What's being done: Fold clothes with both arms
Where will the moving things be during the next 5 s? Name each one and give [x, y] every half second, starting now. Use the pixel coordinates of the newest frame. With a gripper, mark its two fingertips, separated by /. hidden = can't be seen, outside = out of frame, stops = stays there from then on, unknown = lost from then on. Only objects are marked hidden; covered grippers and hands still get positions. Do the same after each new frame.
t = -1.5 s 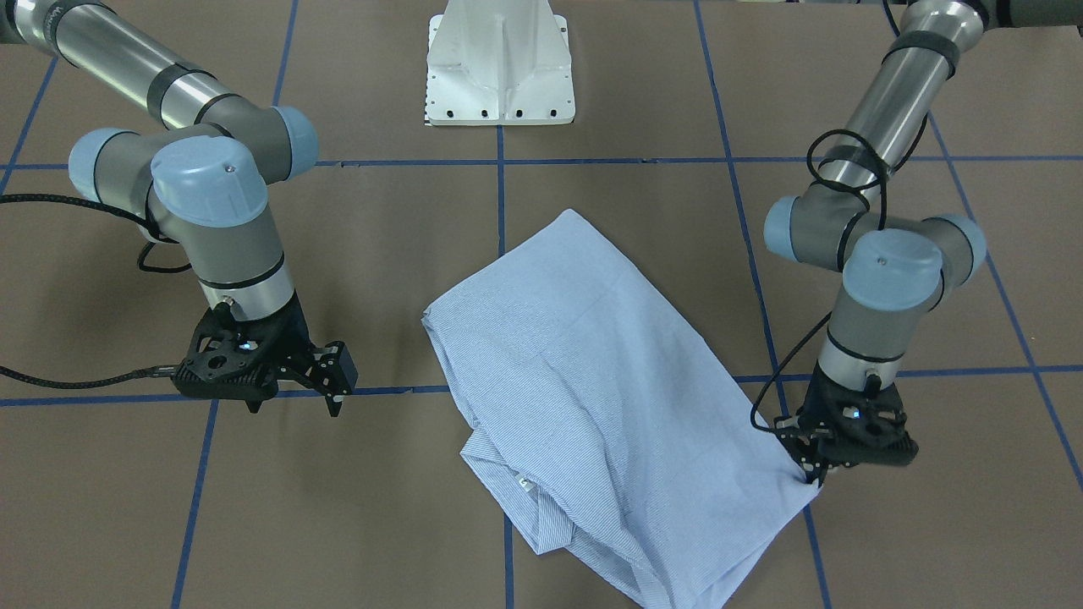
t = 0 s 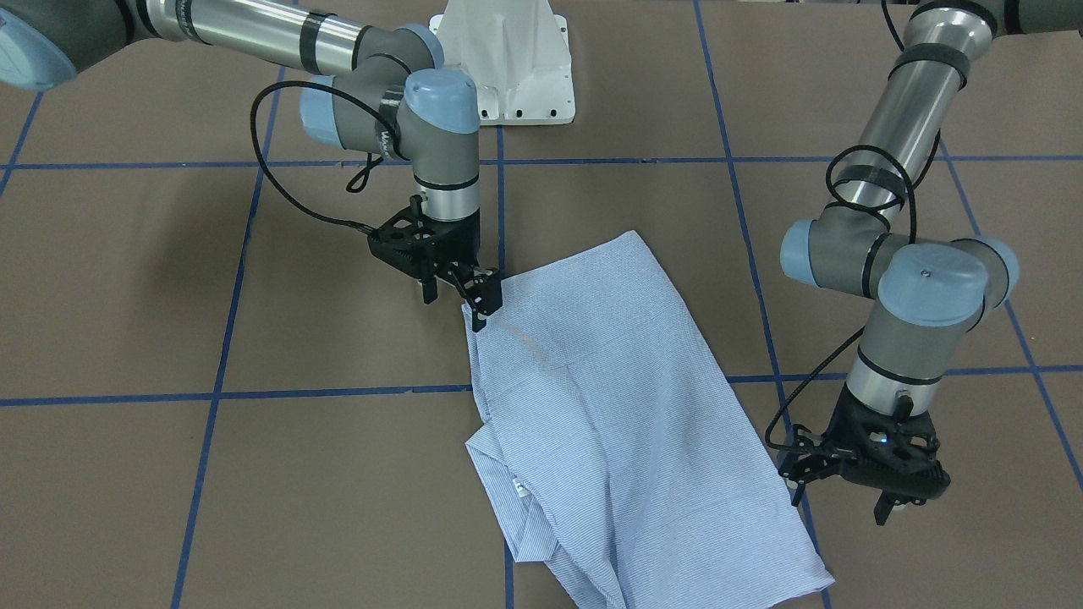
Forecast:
light blue striped shirt: [623, 440] [623, 440] [622, 440] [619, 436] [616, 433] [599, 420] [579, 404] stops
robot's left gripper: [874, 521]/[796, 503] [863, 514]/[786, 496] [856, 511]/[781, 493] [855, 508]/[780, 491] [853, 507]/[778, 490] [765, 448]/[698, 430] [669, 287]/[616, 269] [632, 219]/[586, 208] [613, 212]/[584, 210] [596, 206]/[570, 204] [589, 202]/[568, 201]
robot's right gripper: [474, 327]/[429, 302] [497, 331]/[456, 305] [494, 327]/[455, 302] [484, 324]/[467, 313] [479, 311]/[478, 310] [445, 275]/[443, 274] [439, 264]/[438, 264] stops

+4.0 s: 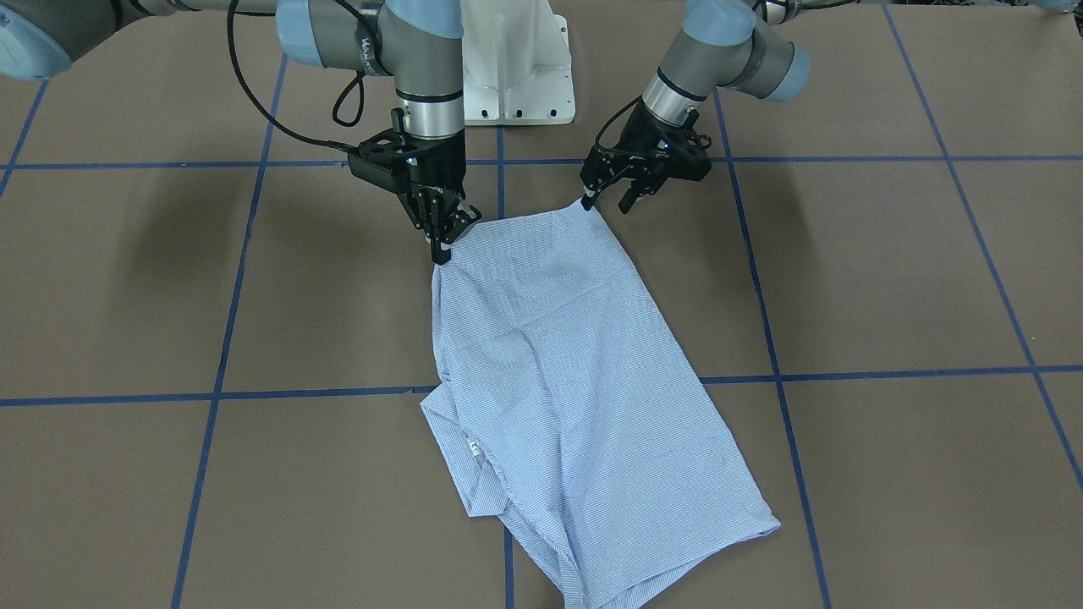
light blue striped shirt: [579, 404] [579, 404] [579, 404] [579, 404] [579, 404] [576, 402] [570, 397] [550, 350] [522, 279] [500, 229] [505, 269]
robot's left gripper: [613, 212]/[585, 210] [596, 206]/[570, 204] [589, 202]/[568, 201] [586, 202]/[570, 201] [588, 207]/[573, 206] [590, 211]/[577, 211] [582, 210]/[581, 210] [557, 148]/[556, 148] [565, 49]/[564, 49] [571, 117]/[571, 117] [583, 236]/[582, 236]
robot's right gripper: [443, 262]/[442, 262] [446, 261]/[445, 261] [447, 260]/[445, 260] [446, 261]/[445, 260] [445, 261]/[444, 260] [443, 262]/[442, 261] [442, 260]/[441, 259] [420, 181]/[419, 181] [384, 77]/[383, 76] [395, 123]/[393, 122] [427, 251]/[425, 251]

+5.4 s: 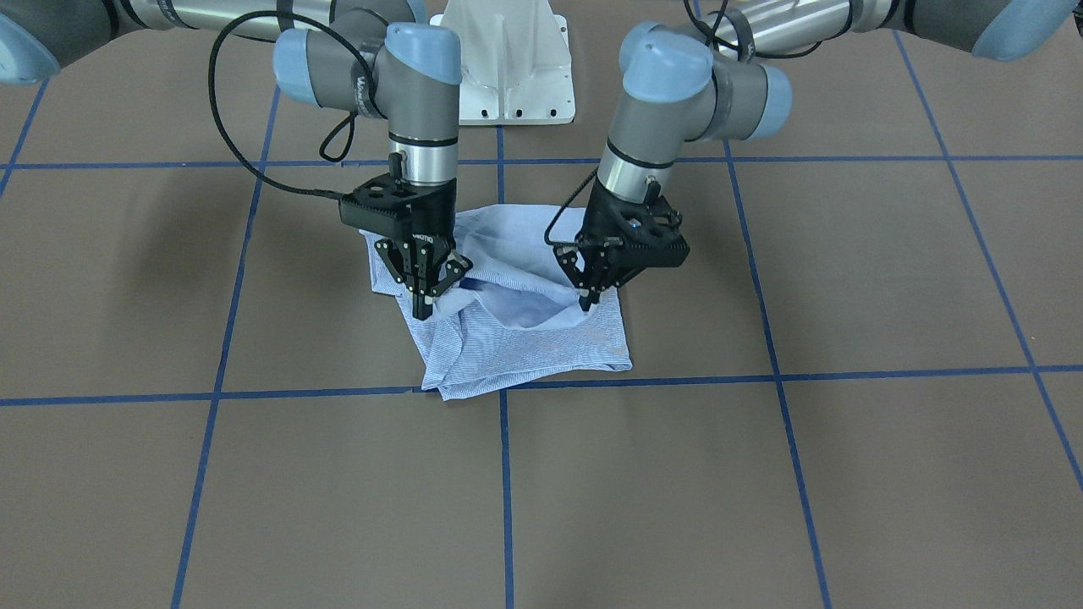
light blue striped shirt: [509, 299] [517, 322] [518, 330] stops
robot's left gripper: [591, 324]/[590, 324] [619, 371]/[618, 371] [641, 374]/[616, 371] [756, 335]/[689, 313] [898, 287]/[822, 259] [958, 268]/[883, 243] [1055, 246]/[979, 227] outside/[1078, 188] outside/[1080, 163] outside outside
robot's right gripper: [425, 327]/[423, 326] [431, 382]/[429, 381] [451, 402]/[414, 390] [378, 397]/[300, 384] [51, 338]/outside outside outside outside outside stops

